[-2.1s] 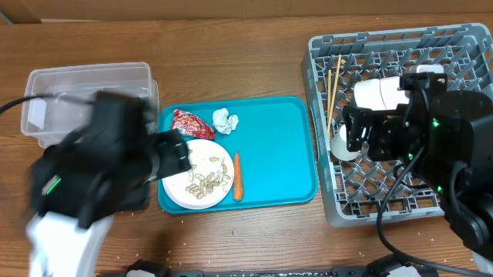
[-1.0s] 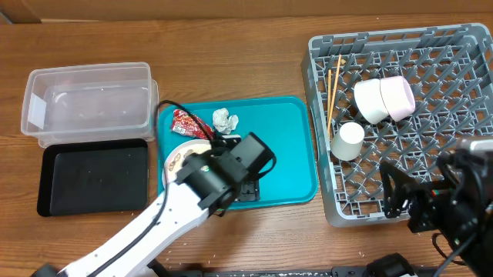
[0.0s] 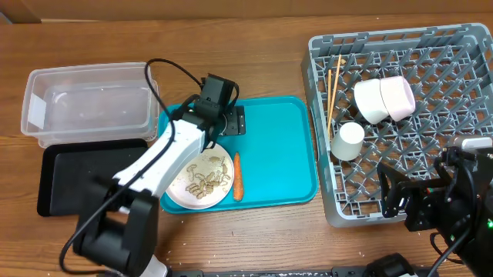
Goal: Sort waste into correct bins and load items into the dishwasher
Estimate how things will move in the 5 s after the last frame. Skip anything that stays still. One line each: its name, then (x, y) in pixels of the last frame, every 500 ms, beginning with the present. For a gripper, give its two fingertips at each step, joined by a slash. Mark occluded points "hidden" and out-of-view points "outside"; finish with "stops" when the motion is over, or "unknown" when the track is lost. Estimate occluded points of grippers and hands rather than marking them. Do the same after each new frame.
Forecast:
red wrapper: hidden (192, 125) (192, 125) (192, 125) (192, 125) hidden hidden (123, 120) stops
robot's left gripper: (210, 121)/(239, 119) (227, 125)/(228, 125) (173, 85)/(173, 85) (131, 100)/(160, 90) (188, 118)/(215, 113) (199, 128)/(200, 128) (165, 81)/(165, 81) (129, 97)/(152, 87) (237, 145)/(256, 146) (240, 190)/(255, 191) (236, 197)/(251, 198)

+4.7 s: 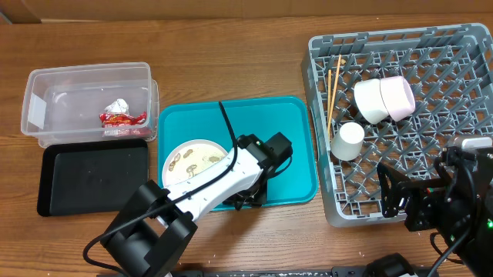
orange carrot: hidden hidden hidden hidden hidden (115, 168) (126, 193) stops
robot's left gripper: (231, 201)/(246, 202) (234, 195)/(250, 196) (240, 183)/(253, 185) (244, 177)/(253, 179) (194, 157)/(204, 156) (117, 174)/(126, 168) (103, 183)/(137, 157) (217, 147)/(243, 150) (228, 179)/(236, 182) (218, 198)/(219, 198) (233, 182)/(234, 182)

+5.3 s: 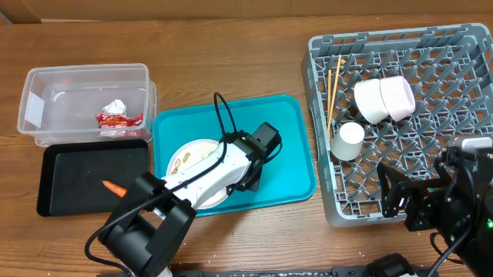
white plate: (201, 174) (213, 150) (189, 148) (139, 145) (117, 155) (102, 152) (93, 143) (91, 150) (83, 154) (73, 151) (139, 137)
rice and peanut scraps: (203, 175) (213, 152) (190, 148) (140, 148) (121, 168) (107, 170) (100, 174) (100, 187) stops
robot's left gripper: (235, 181)/(235, 181) (245, 155)/(245, 155) (226, 155)/(226, 155) (181, 144)/(182, 144) (141, 138)/(141, 138) (122, 122)/(122, 122) (118, 122)/(118, 122) (107, 133)/(107, 133) (92, 139)/(92, 139) (76, 150)/(76, 150) (98, 136)/(98, 136)

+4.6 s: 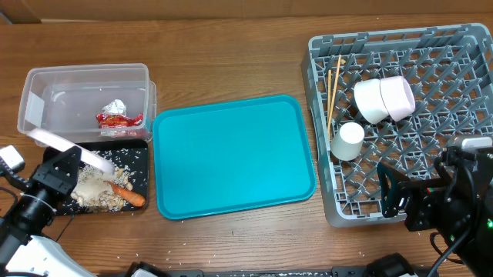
white plate: (71, 150) (156, 134) (241, 118) (327, 102) (323, 104) (330, 104) stops
robot's left gripper: (78, 149)/(78, 149) (112, 125)/(112, 125) (259, 82)/(259, 82) (327, 105)/(327, 105) (318, 105)/(326, 103) (272, 106)/(292, 93) (178, 126)/(222, 121) (130, 160)/(181, 154) (131, 158)/(182, 152) (134, 156)/(184, 150) (137, 154)/(187, 148)
robot's right gripper: (380, 165)/(435, 160) (380, 165)/(435, 160) (379, 165)/(435, 160) (379, 165)/(435, 160) (379, 165)/(435, 160) (379, 165)/(435, 160) (379, 165)/(435, 160) (384, 167)/(440, 163) (415, 144)/(476, 147) (359, 154)/(402, 153) (347, 161)/(387, 158)

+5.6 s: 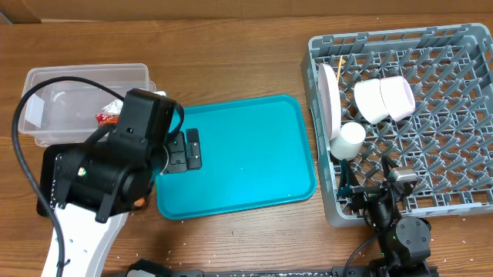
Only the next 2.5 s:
robot's left gripper: (145, 149)/(193, 144) (125, 148)/(172, 138) (127, 163)/(173, 165) (140, 172)/(180, 173) stops

